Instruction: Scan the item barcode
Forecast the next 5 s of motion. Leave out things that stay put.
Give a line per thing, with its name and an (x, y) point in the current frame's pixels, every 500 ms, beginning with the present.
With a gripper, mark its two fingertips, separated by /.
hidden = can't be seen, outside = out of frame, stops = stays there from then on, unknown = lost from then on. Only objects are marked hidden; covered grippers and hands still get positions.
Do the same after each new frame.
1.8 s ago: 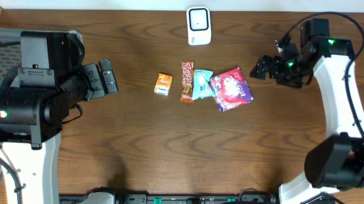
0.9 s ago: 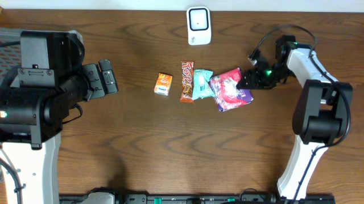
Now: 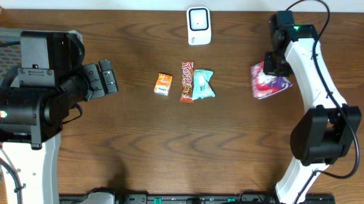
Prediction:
pink and purple packet: (270, 79) (278, 87) (260, 81) (249, 86) (249, 86) (253, 83) (260, 77) (278, 66) (264, 77) (253, 80) (246, 83)
right gripper: (266, 73)/(270, 75) (268, 87)/(272, 88) (246, 85)/(249, 86) (244, 65)/(252, 64) (259, 62)/(268, 64) (266, 70)/(274, 72) (270, 75)/(275, 77) (273, 70)/(276, 73) (251, 82)/(254, 85) (243, 86)/(247, 88) (240, 89)/(244, 91)

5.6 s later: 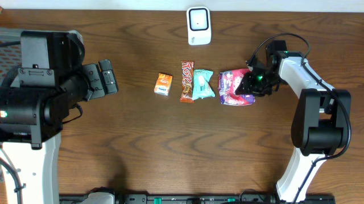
pink and purple packet: (237, 87) (237, 44) (204, 14) (219, 13) (292, 31) (339, 59) (345, 77) stops
teal packet: (203, 84) (203, 84) (203, 84) (203, 84) (203, 84) (203, 84) (203, 84) (203, 84) (211, 83) (232, 79) (242, 82)
right gripper: (235, 92)/(241, 94) (236, 49)/(239, 52) (203, 18)/(206, 21) (216, 18)/(218, 22) (288, 35)/(291, 39) (332, 47)/(341, 59) (306, 47)/(322, 64) (239, 59)/(255, 66) (208, 78)/(220, 81) (226, 79)/(233, 79) (235, 85)/(239, 86)

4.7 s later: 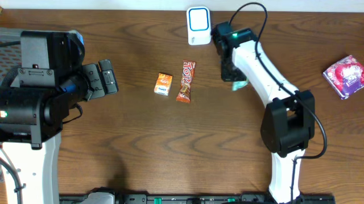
teal packet: (240, 78) (244, 85) (237, 88) (236, 92) (236, 93) (236, 93) (238, 95) (243, 99) (249, 103) (253, 106) (249, 106)
right gripper: (234, 79)/(238, 79) (236, 90)/(240, 91) (225, 95)/(229, 96) (202, 89)/(215, 88) (203, 84)/(219, 83) (218, 80)/(236, 79) (229, 80)/(247, 79) (231, 85)/(252, 83) (234, 90)/(256, 88) (238, 98)/(257, 96) (242, 104)/(247, 104)

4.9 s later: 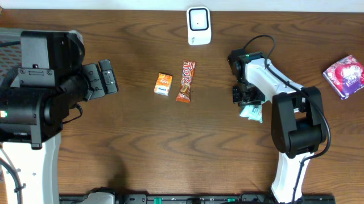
teal packet: (254, 108) (229, 100) (212, 97) (234, 108) (246, 110) (247, 109) (242, 110) (236, 112) stops
right gripper: (246, 105)/(252, 105) (223, 99)/(227, 100) (208, 97)/(210, 100) (227, 105)/(230, 107) (243, 104)/(251, 109) (249, 105)/(262, 110) (243, 107)/(253, 111) (236, 107)/(245, 109) (237, 101)/(246, 102) (219, 111)/(239, 106) (223, 117)/(237, 112)

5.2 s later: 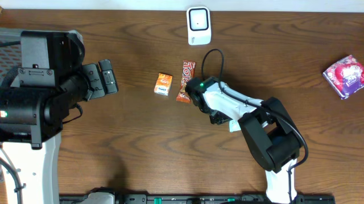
teal packet: (236, 115) (239, 114) (209, 92) (216, 108) (222, 108) (222, 108) (214, 73) (207, 21) (206, 20) (235, 38) (285, 60)
right gripper: (225, 120)/(237, 115) (231, 116)/(236, 114) (207, 92)/(209, 95) (216, 107)/(219, 109) (228, 105)/(242, 109) (219, 113)/(230, 113) (209, 79)/(216, 80) (201, 24)/(205, 28) (198, 23)/(201, 26) (229, 39)/(232, 42) (280, 57)/(283, 61)

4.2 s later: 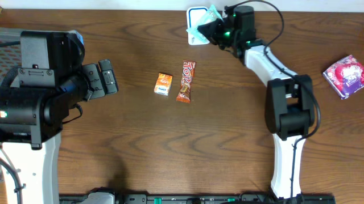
teal packet: (205, 25) (255, 47) (305, 69) (355, 91) (362, 99) (357, 95) (351, 91) (355, 104) (359, 113) hidden (359, 113)
right gripper: (198, 28)/(201, 31) (249, 46)/(252, 49) (301, 64)/(304, 68) (353, 83)/(355, 87) (362, 90)/(363, 93) (357, 88)/(359, 91) (351, 87)/(354, 90) outside (350, 88)/(356, 105) (306, 63)/(311, 79) (234, 63)/(240, 67)

